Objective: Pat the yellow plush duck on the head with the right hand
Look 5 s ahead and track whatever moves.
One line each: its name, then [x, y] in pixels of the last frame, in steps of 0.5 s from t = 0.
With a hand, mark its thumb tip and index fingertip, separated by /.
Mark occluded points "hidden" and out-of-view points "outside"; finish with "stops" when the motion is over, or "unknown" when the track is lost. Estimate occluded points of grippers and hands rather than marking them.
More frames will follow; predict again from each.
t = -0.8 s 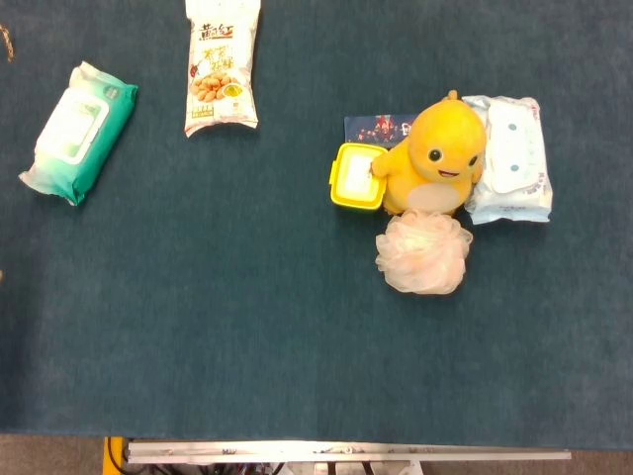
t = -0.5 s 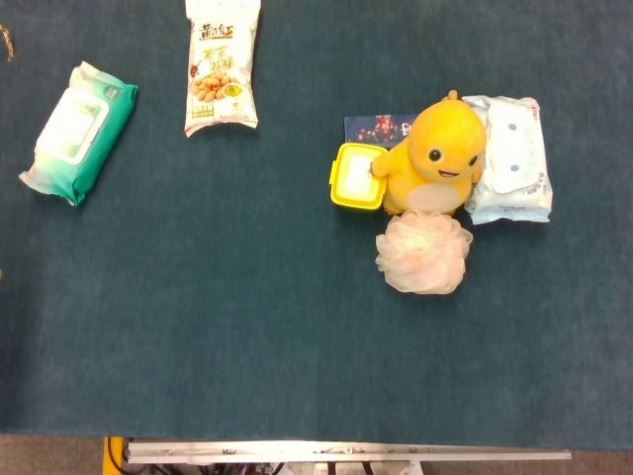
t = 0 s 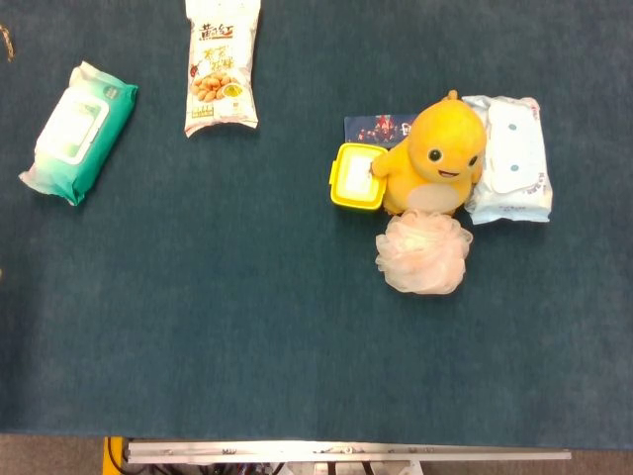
five-fingered robot hand: outside [570, 217]/[561, 152] [507, 211]/[501, 155] [484, 189]/[462, 169] [460, 188]/[438, 167] [445, 186]/[429, 154] [431, 165]/[408, 150] [416, 160]/[394, 147] [422, 156]/[400, 143] [430, 153]/[406, 142] [422, 160]/[398, 149]

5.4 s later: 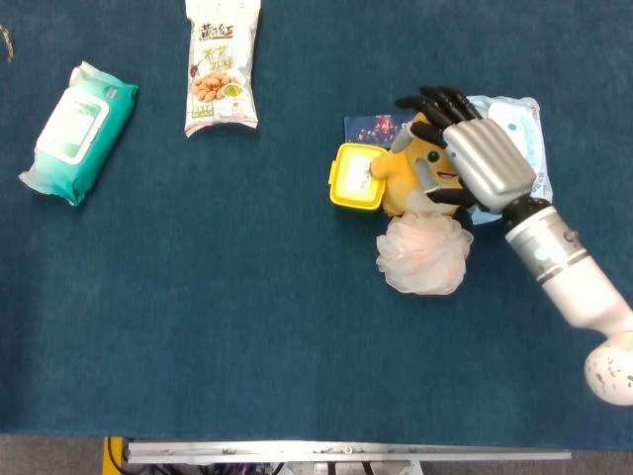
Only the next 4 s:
five-fingered robot hand: [419, 161]/[394, 150] [427, 159]/[403, 148] [424, 159]/[398, 147] [432, 153]/[408, 145] [426, 159]/[400, 148] [426, 190]/[408, 155] outside outside outside

